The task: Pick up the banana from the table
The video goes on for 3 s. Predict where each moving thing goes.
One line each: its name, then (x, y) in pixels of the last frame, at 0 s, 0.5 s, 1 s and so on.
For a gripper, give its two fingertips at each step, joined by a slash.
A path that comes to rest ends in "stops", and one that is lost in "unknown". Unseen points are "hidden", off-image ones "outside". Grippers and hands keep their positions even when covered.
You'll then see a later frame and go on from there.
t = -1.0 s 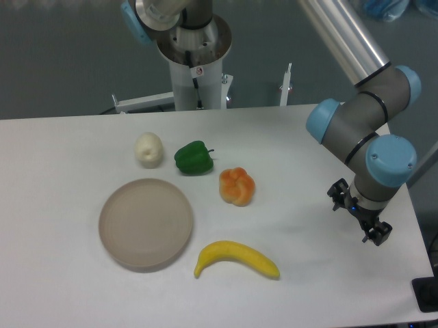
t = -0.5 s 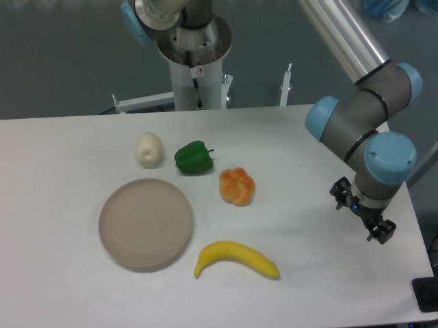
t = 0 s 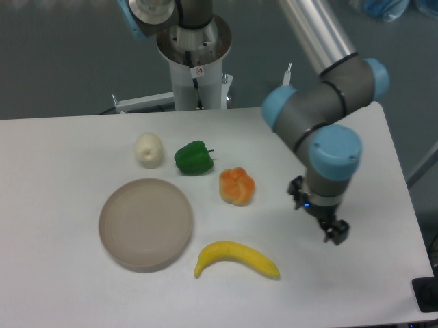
yellow banana: (237, 257) (237, 257) (237, 257) (237, 257) (240, 256) (254, 254) (306, 240)
gripper: (326, 238)/(299, 208) (292, 250)/(267, 221) (254, 269)/(238, 236) (242, 267)/(230, 233) (238, 261)/(231, 241) (249, 257)/(244, 244) (300, 241)/(291, 229)

